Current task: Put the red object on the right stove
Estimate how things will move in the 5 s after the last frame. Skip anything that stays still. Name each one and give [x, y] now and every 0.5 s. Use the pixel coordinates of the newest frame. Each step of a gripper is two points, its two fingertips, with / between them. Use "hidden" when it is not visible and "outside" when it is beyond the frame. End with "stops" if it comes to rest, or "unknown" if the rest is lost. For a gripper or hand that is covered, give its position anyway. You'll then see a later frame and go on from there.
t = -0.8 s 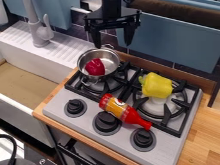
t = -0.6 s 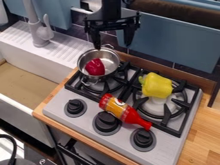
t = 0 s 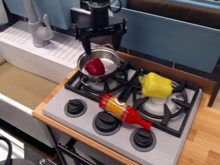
dark red toy vegetable: [95, 68] [95, 68] [95, 69] [95, 72] [98, 72] [102, 71] [104, 66] [105, 55] [119, 53] [136, 76] [144, 94]
small steel pot: [98, 65] [98, 65] [97, 67] [94, 71] [95, 70] [97, 69] [99, 68] stops
black robot gripper: [89, 54]/[115, 51] [88, 64]/[112, 58] [87, 73]/[110, 65] [87, 78]/[109, 72] [90, 78]/[110, 72] [93, 77]/[111, 70] [95, 73]/[113, 65] [96, 62]/[116, 53] [108, 62]/[131, 54] [123, 83]/[149, 77] [131, 100]/[158, 95]

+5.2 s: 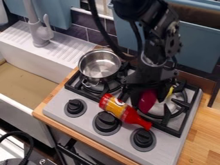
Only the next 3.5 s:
dark red toy vegetable: [147, 101] [149, 104] [150, 105] [151, 103] [153, 104] stops
black robot gripper: [135, 106]/[161, 102] [136, 109]/[163, 109] [136, 110]/[164, 112] [138, 107]/[165, 108] [135, 103]/[167, 103] [131, 92]/[164, 93] [126, 73]/[160, 74] [113, 63]/[145, 61]

